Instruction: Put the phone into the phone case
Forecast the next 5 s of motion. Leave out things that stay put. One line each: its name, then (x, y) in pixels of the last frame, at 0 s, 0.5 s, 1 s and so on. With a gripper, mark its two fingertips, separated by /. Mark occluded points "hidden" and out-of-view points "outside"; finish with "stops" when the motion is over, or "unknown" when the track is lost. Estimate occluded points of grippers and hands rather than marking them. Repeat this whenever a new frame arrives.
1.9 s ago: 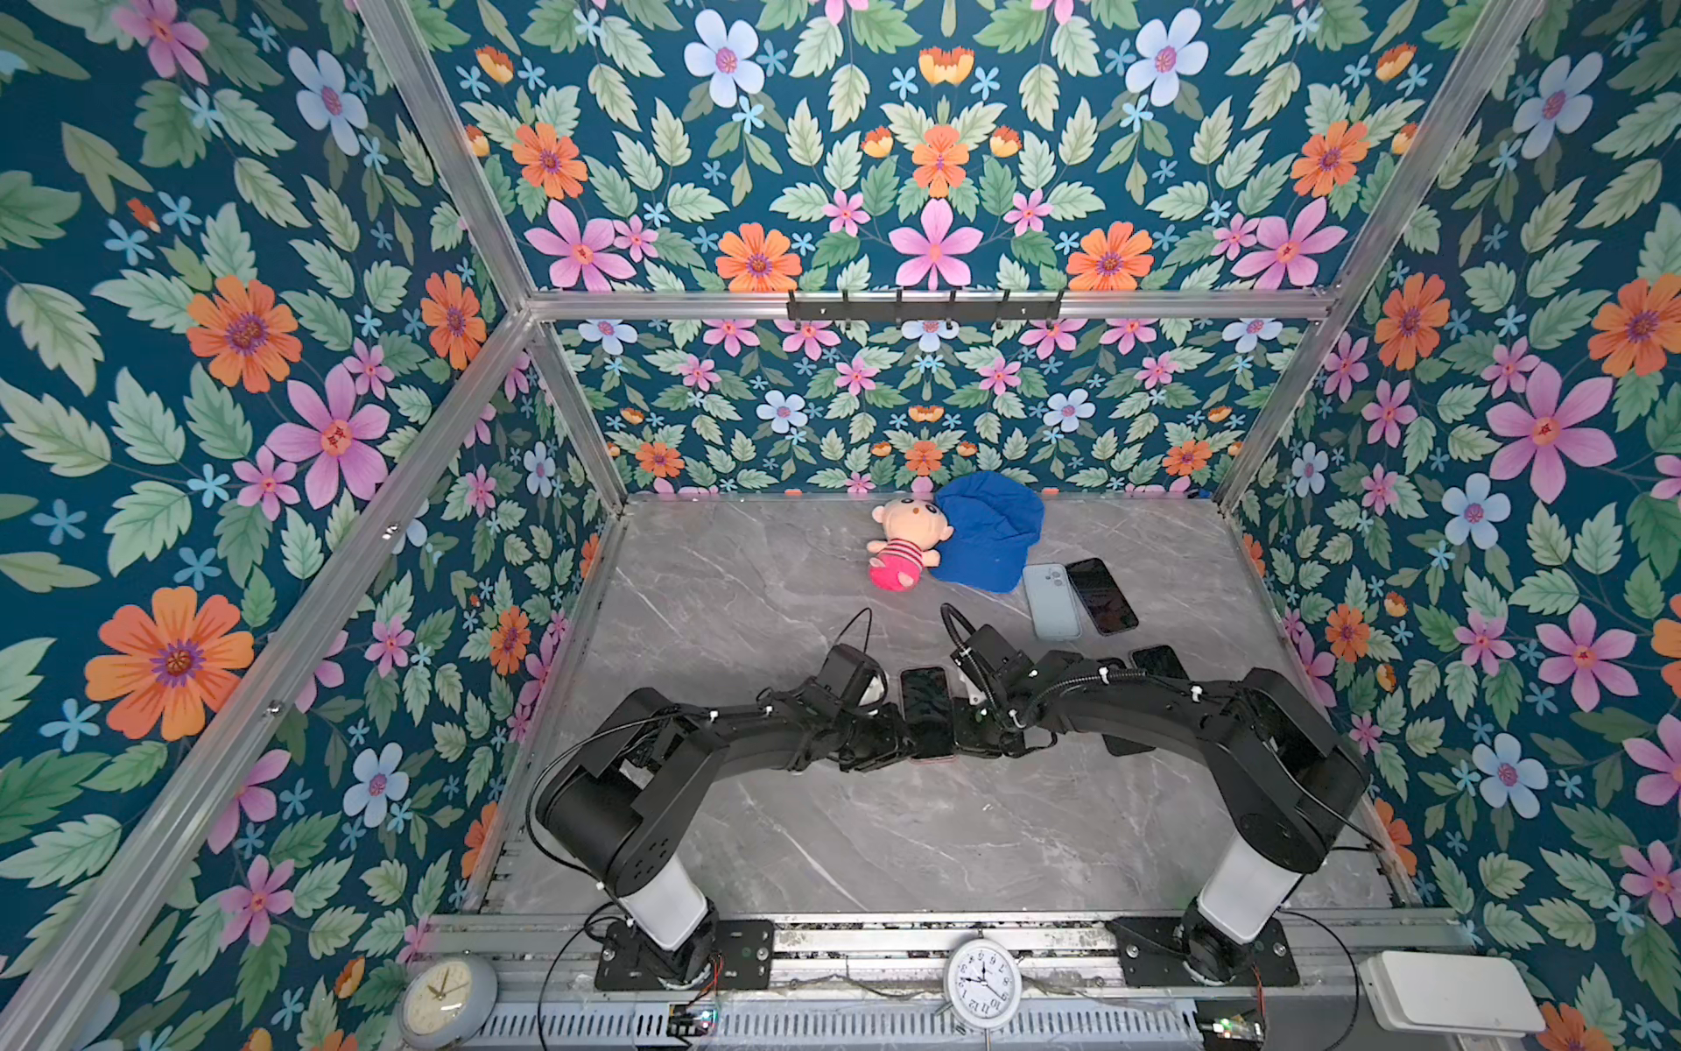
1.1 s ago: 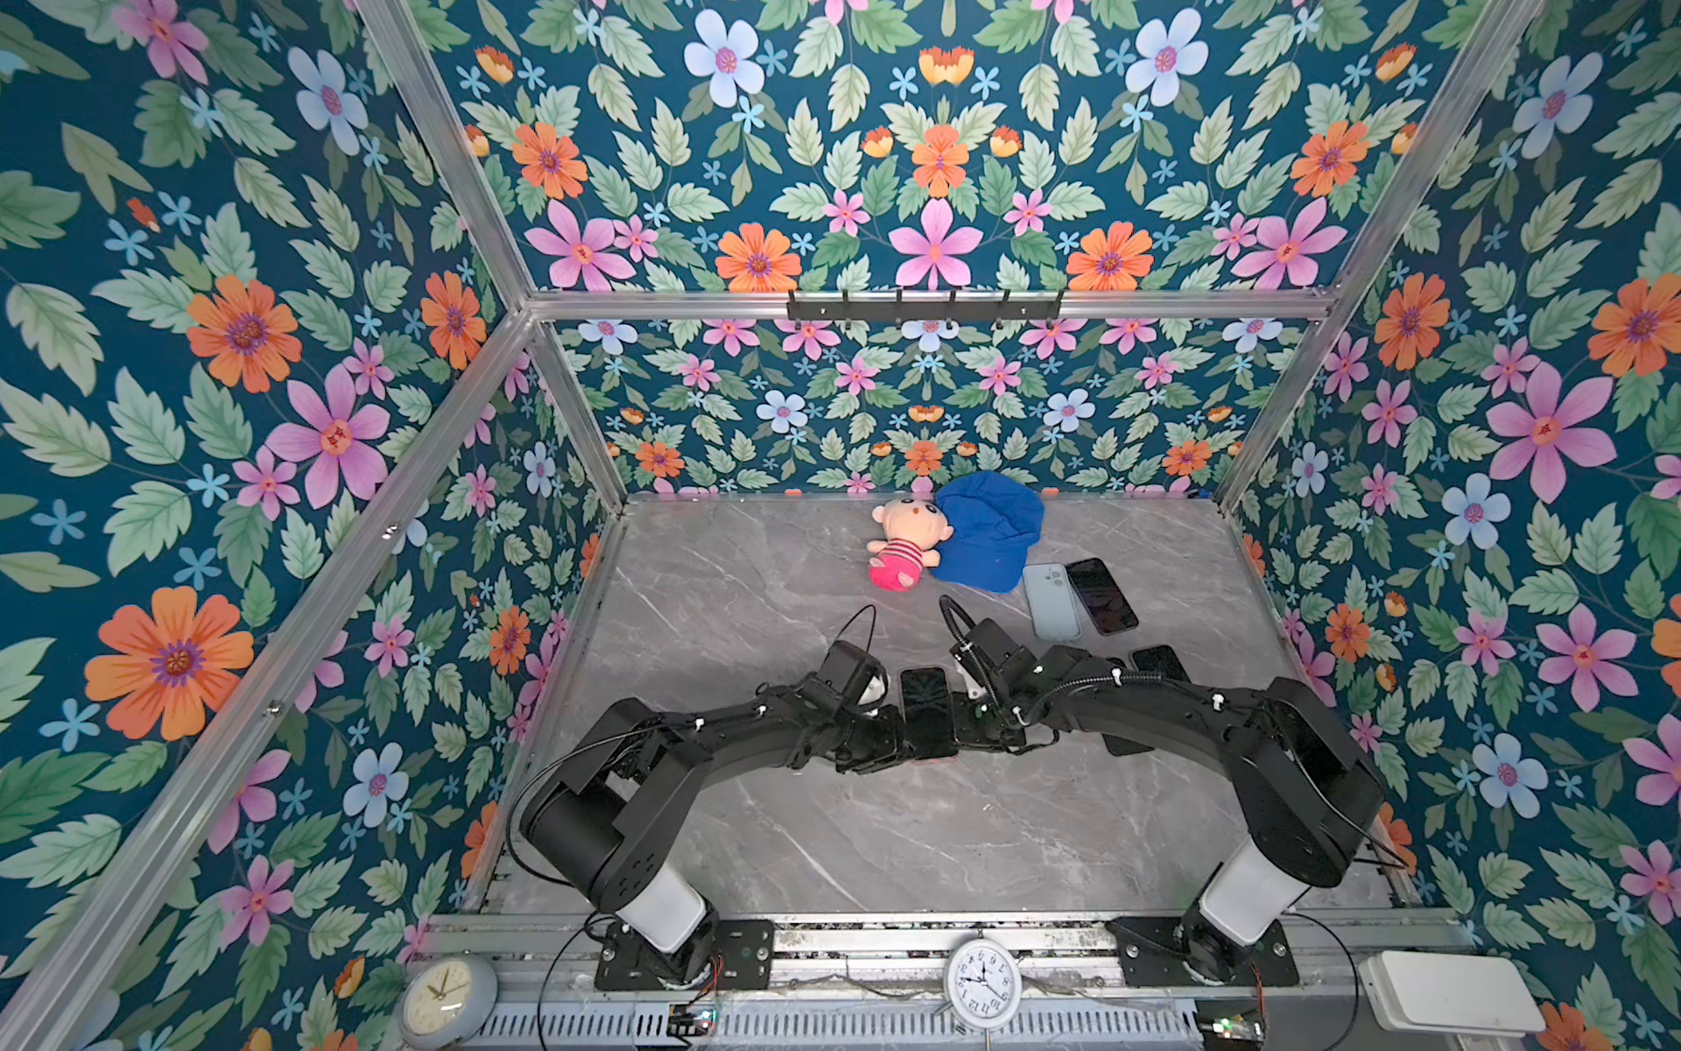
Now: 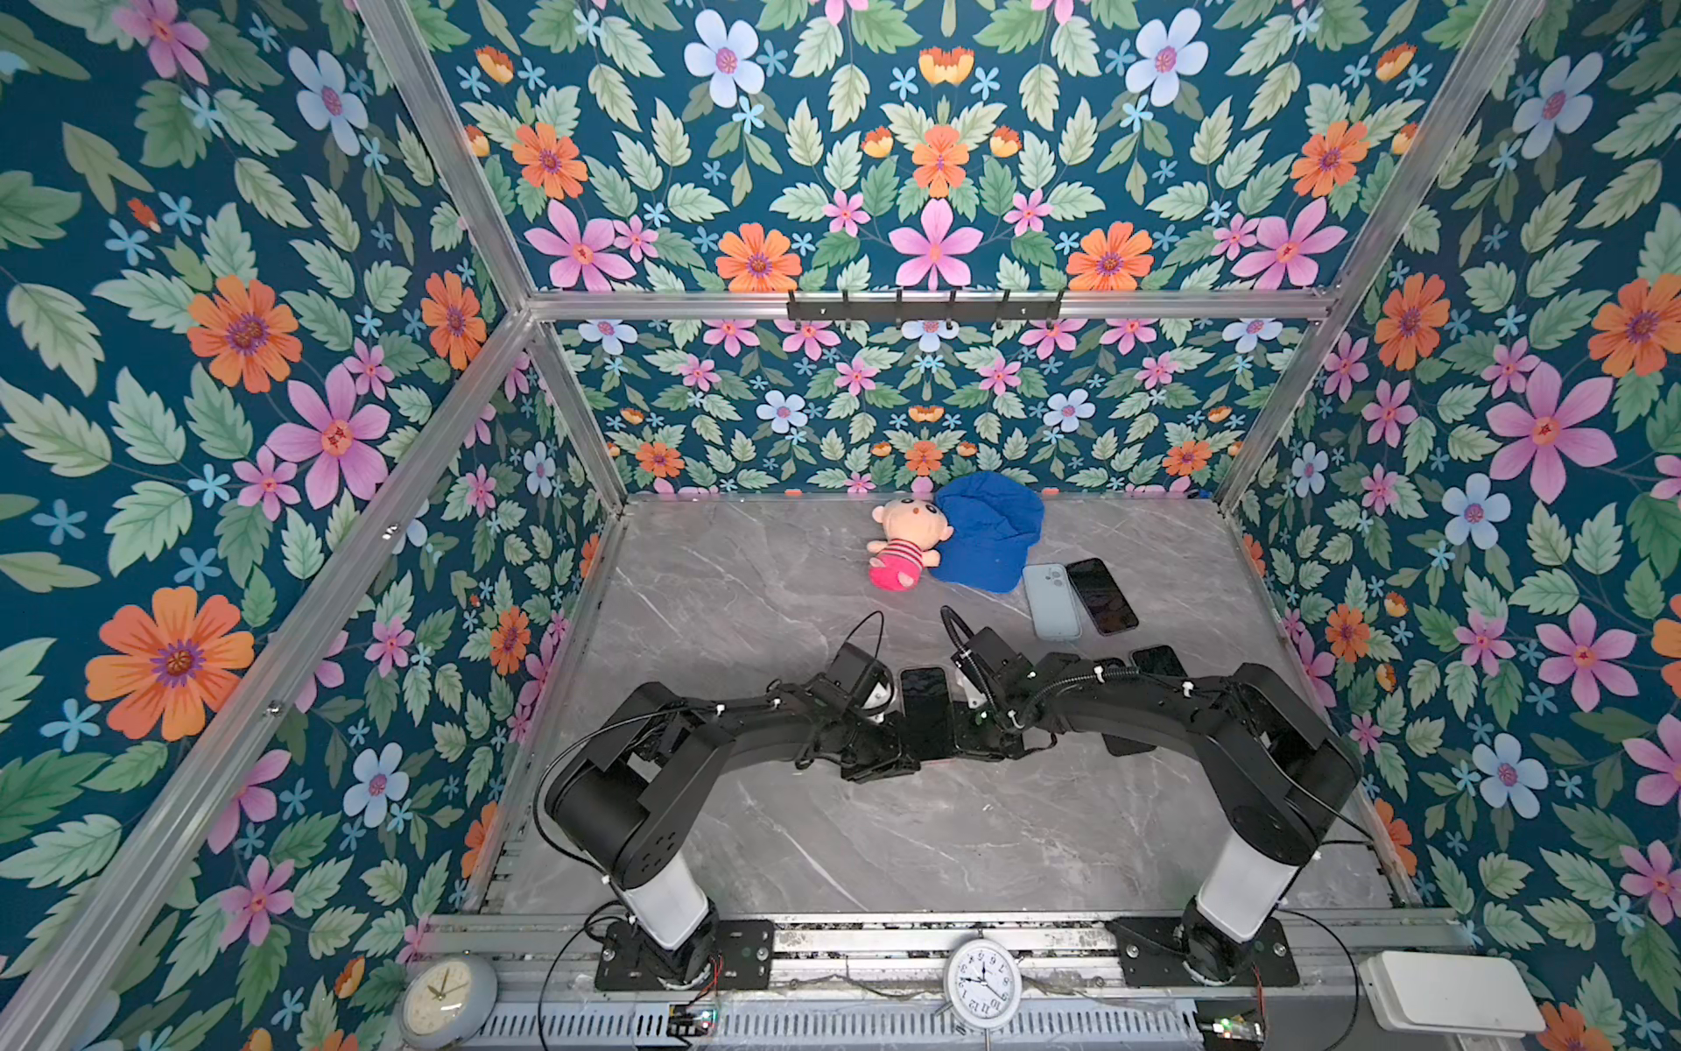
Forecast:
black phone in dark case: (927, 712) (927, 712) (927, 712) (927, 712) (926, 712) (922, 715) (892, 740) (867, 770) (862, 783) stops
robot's left gripper: (915, 768)/(917, 767) (903, 758)/(918, 752) (908, 718)/(952, 713) (897, 718)/(958, 717) (896, 719)/(952, 719) (897, 719)/(942, 719) (862, 745)/(909, 744) (840, 776)/(887, 775) (838, 789)/(886, 790) (831, 786)/(895, 787) (874, 729)/(934, 732)
robot's right gripper: (948, 752)/(958, 753) (943, 743)/(961, 745) (987, 721)/(1019, 727) (998, 729)/(1031, 735) (993, 729)/(1027, 735) (992, 729)/(1024, 735) (993, 730)/(1026, 736) (994, 731)/(1027, 737) (992, 731)/(1024, 737) (991, 727)/(1025, 732) (1035, 658)/(1064, 664)

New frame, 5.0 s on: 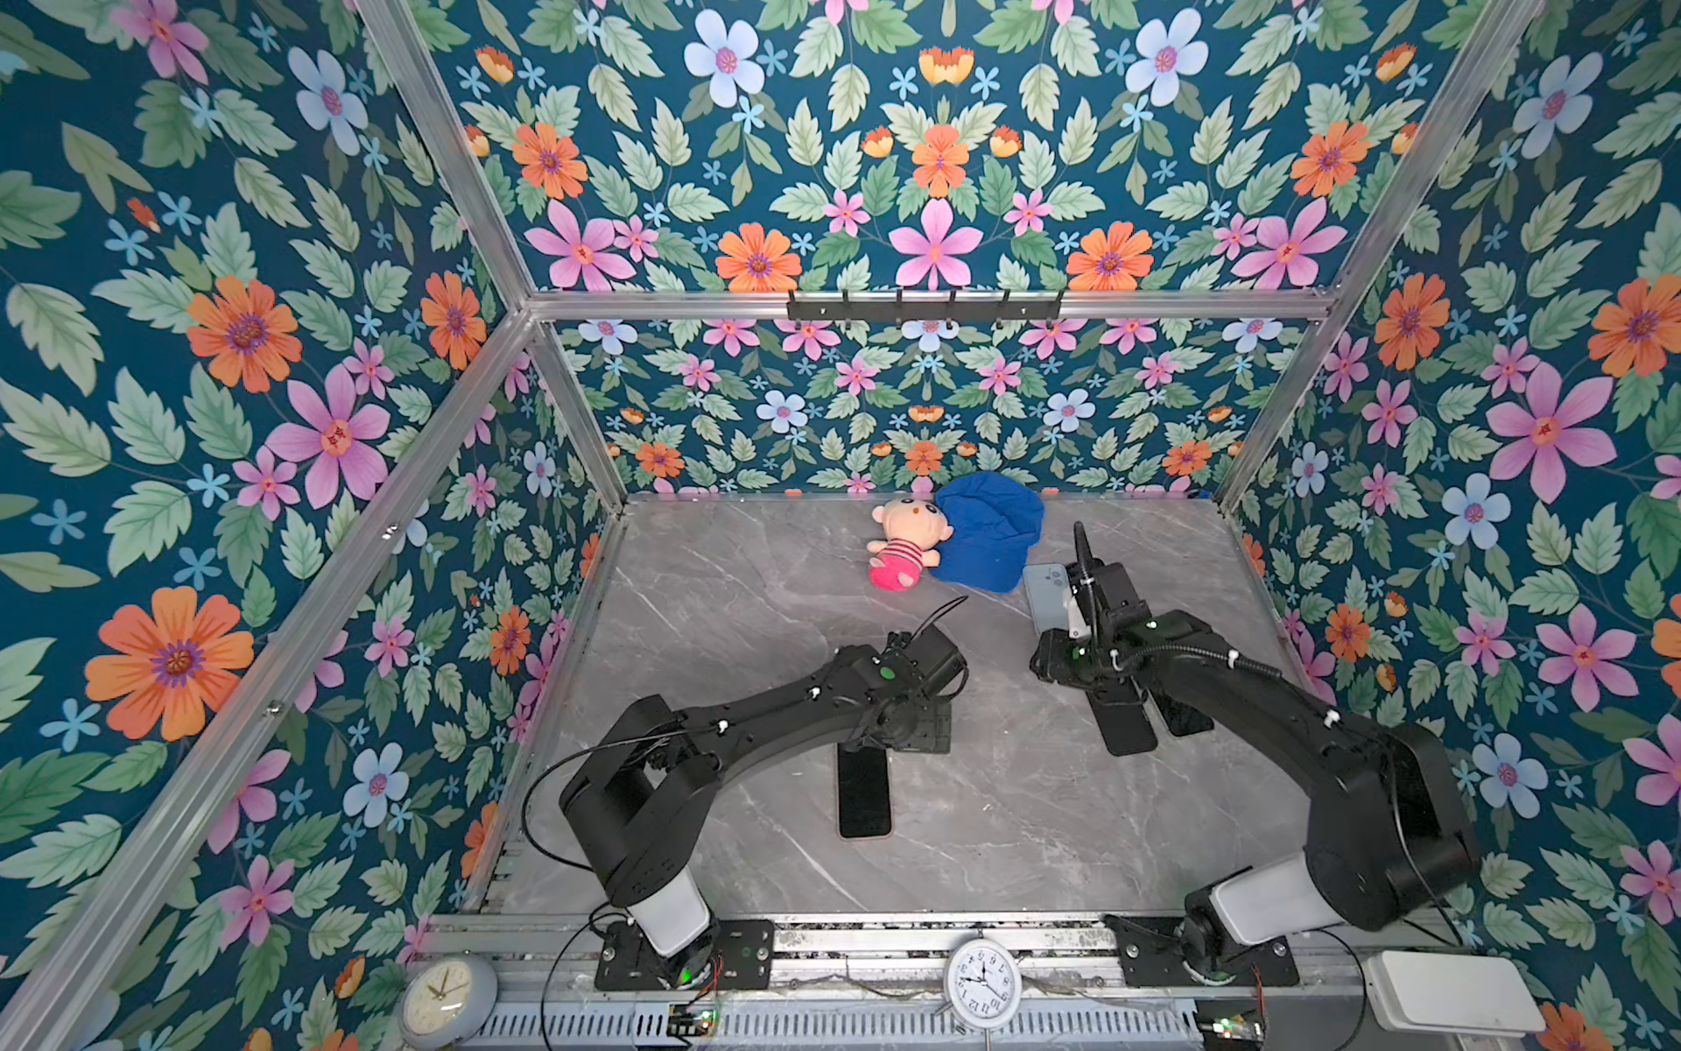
light blue phone case: (1051, 602) (1051, 602) (1051, 602) (1037, 640) (1009, 686) (977, 730) stops
robot's left gripper: (871, 733)/(932, 736) (877, 695)/(932, 693) (878, 698)/(932, 696) (872, 704)/(926, 702) (861, 716)/(916, 712) (857, 720)/(912, 716) (856, 720)/(910, 717) (900, 674)/(951, 671) (918, 652)/(970, 650) stops
robot's right gripper: (1032, 664)/(1062, 671) (1026, 625)/(1045, 627) (1035, 625)/(1035, 625) (1025, 659)/(1025, 659) (971, 729)/(972, 729) (953, 759)/(955, 759) (947, 759)/(962, 760) (1035, 652)/(1072, 654) (1093, 616)/(1141, 620) stops

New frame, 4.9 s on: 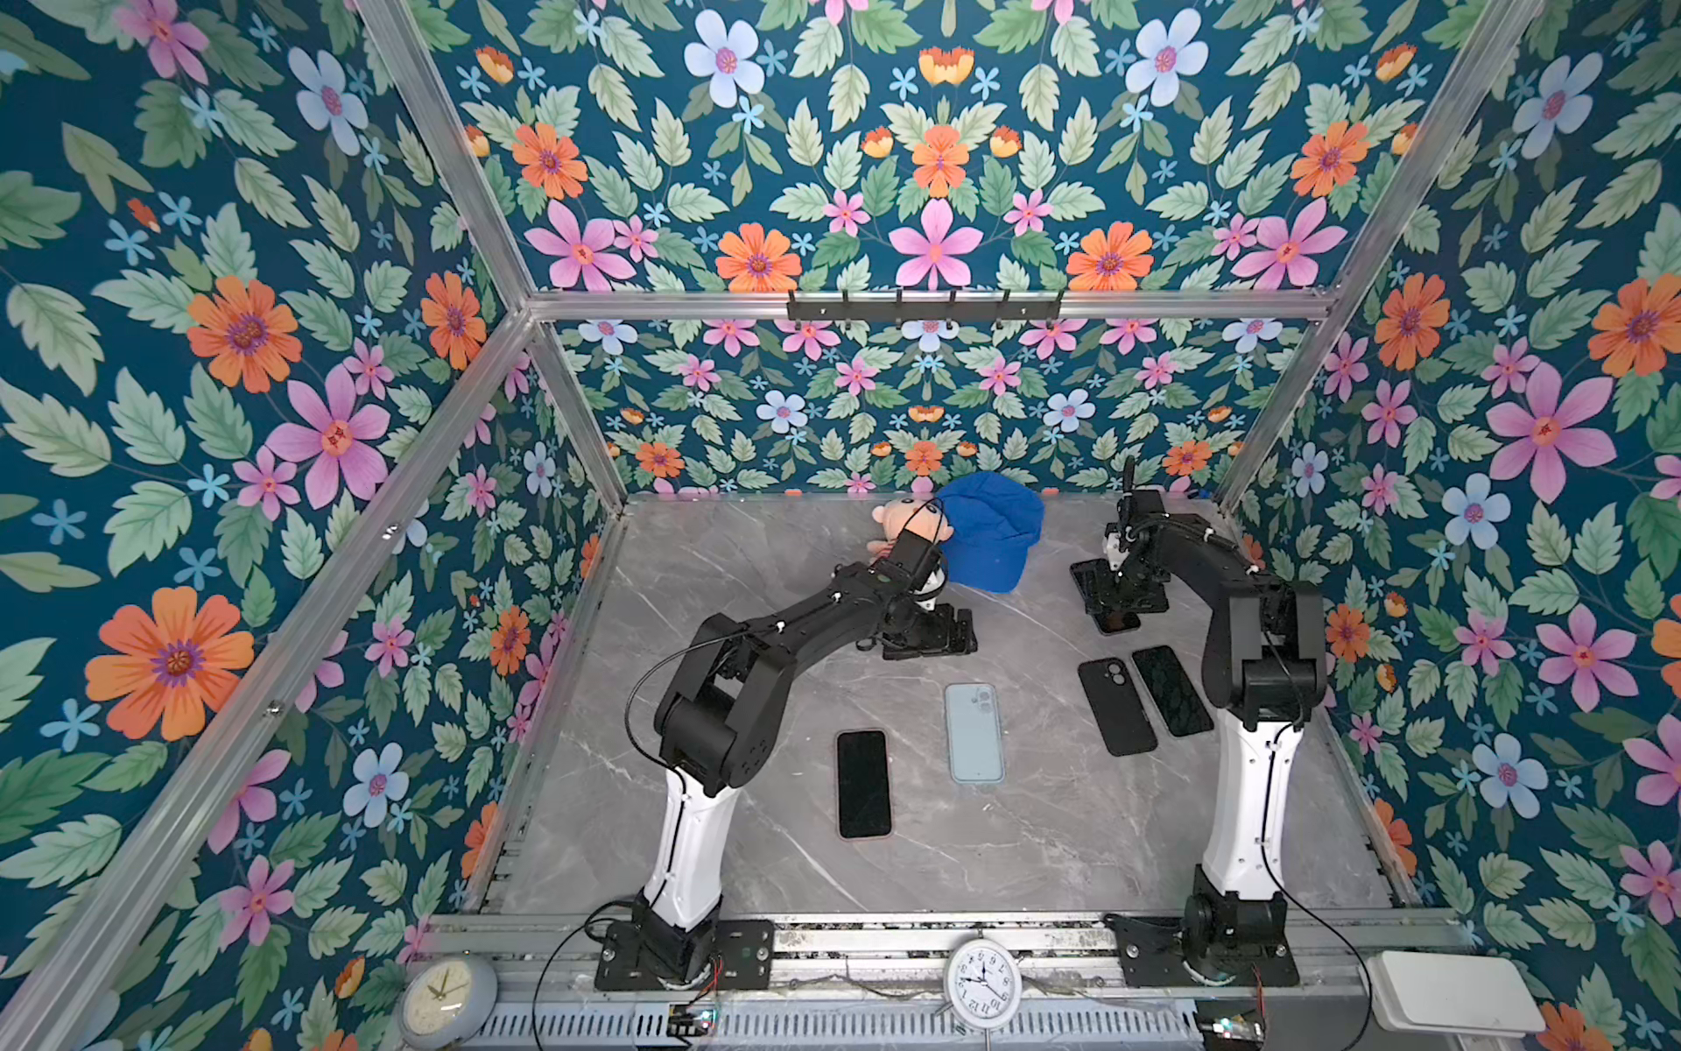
black phone with pinkish edge: (1103, 596) (1098, 596) (1053, 625) (1020, 633) (988, 641) (988, 646) (988, 648) (992, 643) (991, 625) (993, 611) (993, 606)
robot's left gripper: (923, 652)/(974, 647) (917, 650)/(967, 644) (915, 645)/(960, 634) (935, 630)/(966, 615) (952, 621)/(968, 607) (956, 615)/(962, 609) (957, 614)/(958, 613) (958, 611)/(959, 610) (956, 599)/(956, 598) (952, 589)/(952, 588) (950, 583)/(951, 581)
robot's right gripper: (1091, 610)/(1134, 610) (1084, 611)/(1121, 612) (1039, 640)/(1077, 640) (985, 656)/(1020, 652) (977, 657)/(1011, 652) (976, 659)/(1010, 654) (975, 661)/(1008, 655) (977, 644)/(1027, 636) (1009, 652)/(1039, 668) (1024, 630)/(1031, 653) (1022, 622)/(1024, 638)

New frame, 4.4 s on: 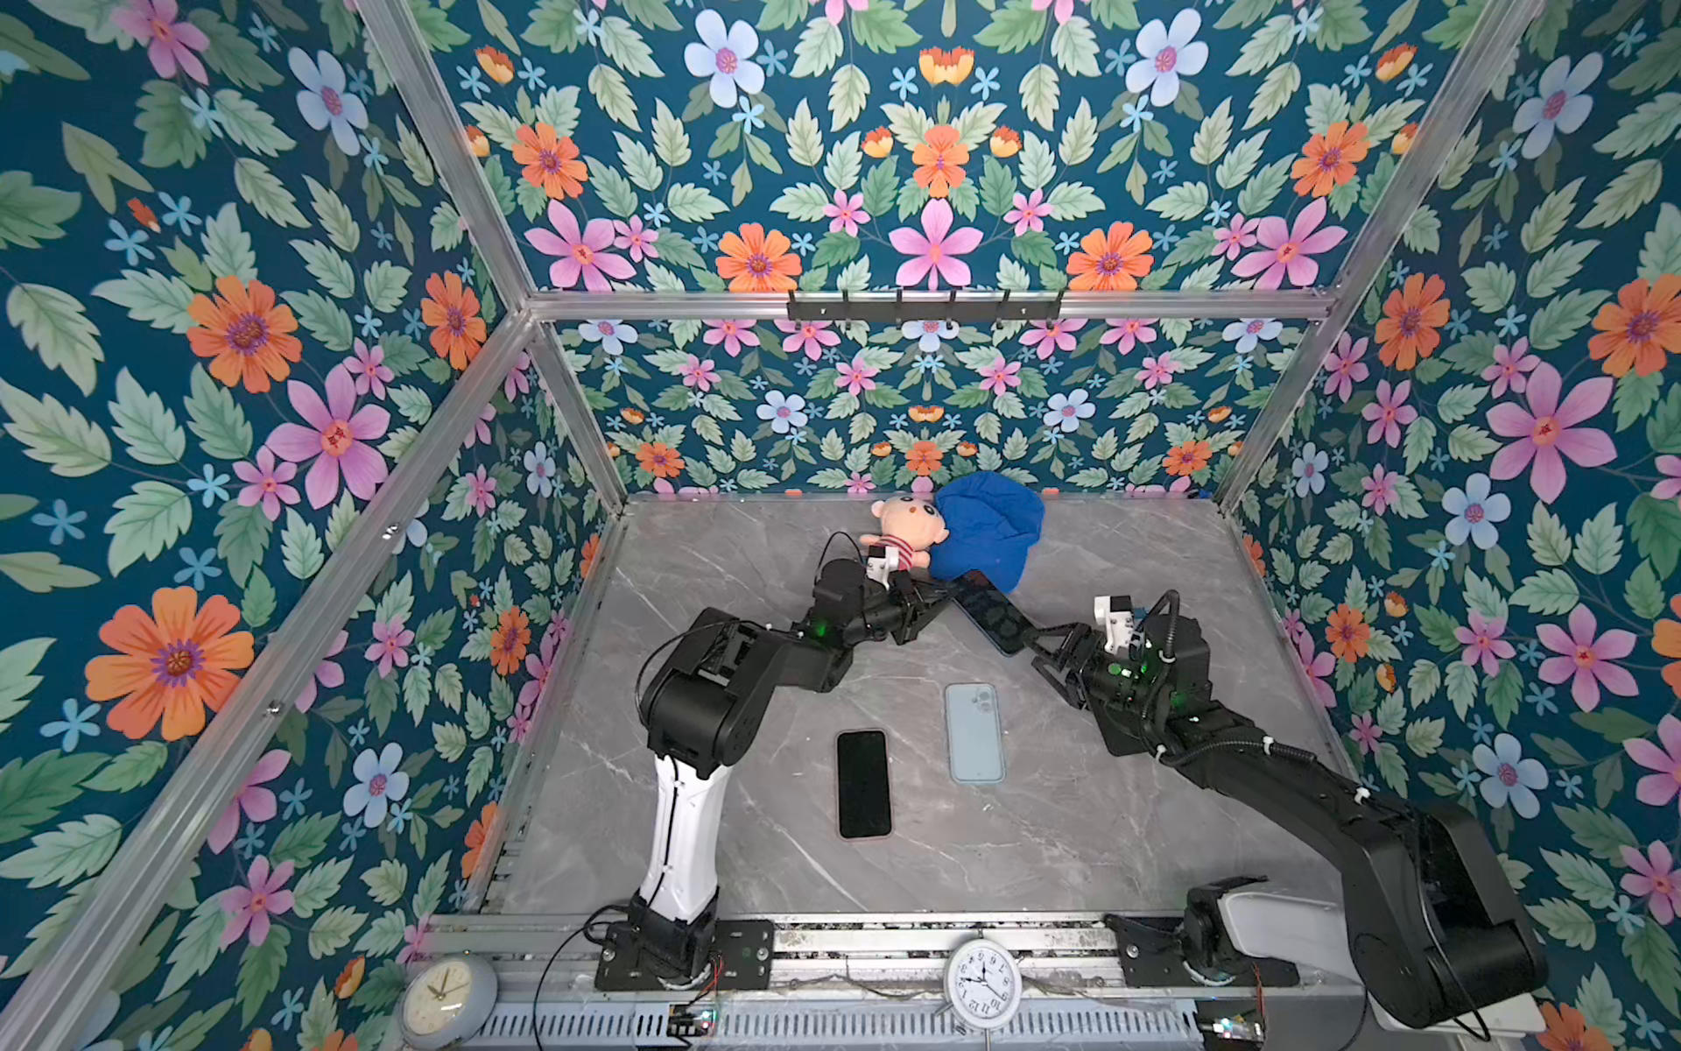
black phone with pinkish edge: (993, 612) (993, 607) (993, 601) (993, 601) (1008, 614) (1031, 631) (1039, 641) (1035, 649) (1023, 658) (1009, 681) (992, 722)
robot's left gripper: (953, 590)/(953, 589) (951, 582)/(951, 581) (951, 581)/(951, 580) (951, 584)/(951, 579) (937, 610)/(956, 595) (953, 661)/(986, 666) (954, 683)/(981, 694) (941, 687)/(956, 694) (916, 700)/(928, 705) (904, 730)/(916, 731) (894, 706)/(917, 703)
robot's right gripper: (1024, 634)/(1033, 657) (1024, 624)/(1025, 642) (1021, 619)/(1021, 626) (1023, 616)/(1023, 619) (1037, 629)/(1037, 631) (1058, 644)/(1059, 647) (1065, 653)/(1066, 655) (1063, 658)/(1064, 660) (1054, 666)/(1055, 668) (1038, 679)/(1039, 682) (1025, 735)/(1025, 738)

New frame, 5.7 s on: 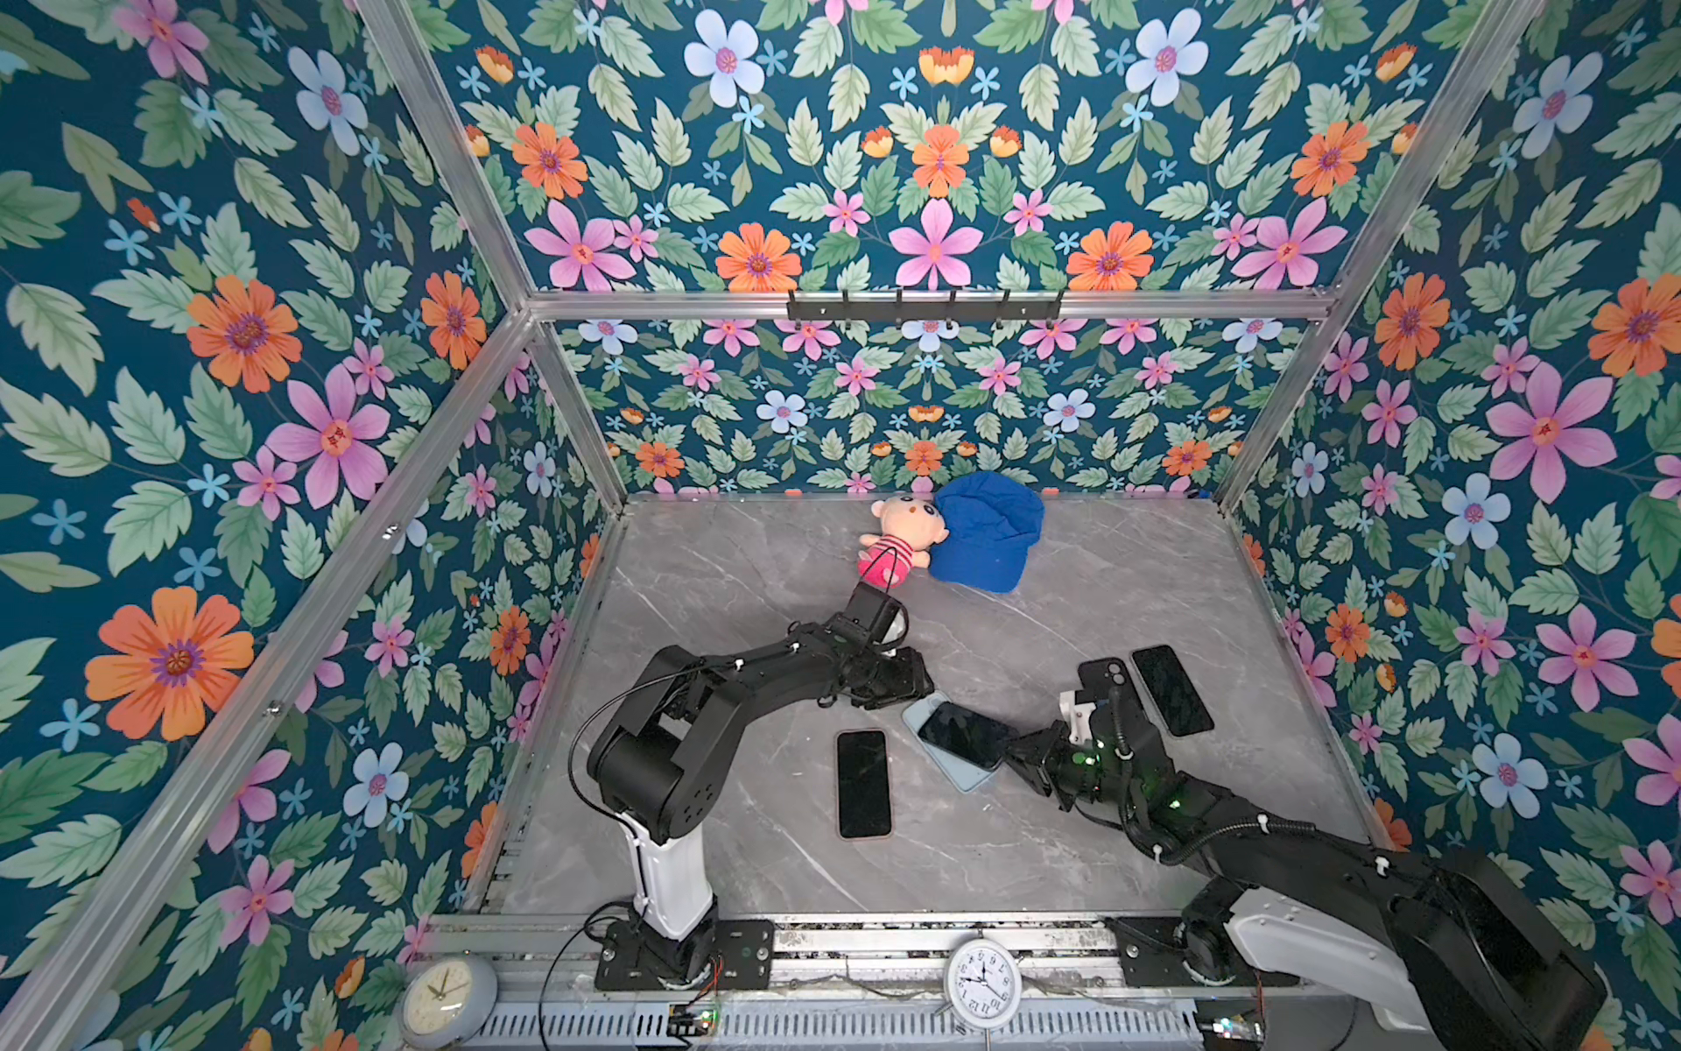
robot's right gripper: (996, 747)/(998, 750) (995, 739)/(996, 741) (989, 736)/(990, 739) (977, 729)/(979, 731) (977, 735)/(978, 738) (971, 753)/(980, 765) (971, 754)/(986, 771) (975, 750)/(995, 765) (973, 774)/(989, 782) (964, 772)/(977, 779) (964, 777)/(975, 783)

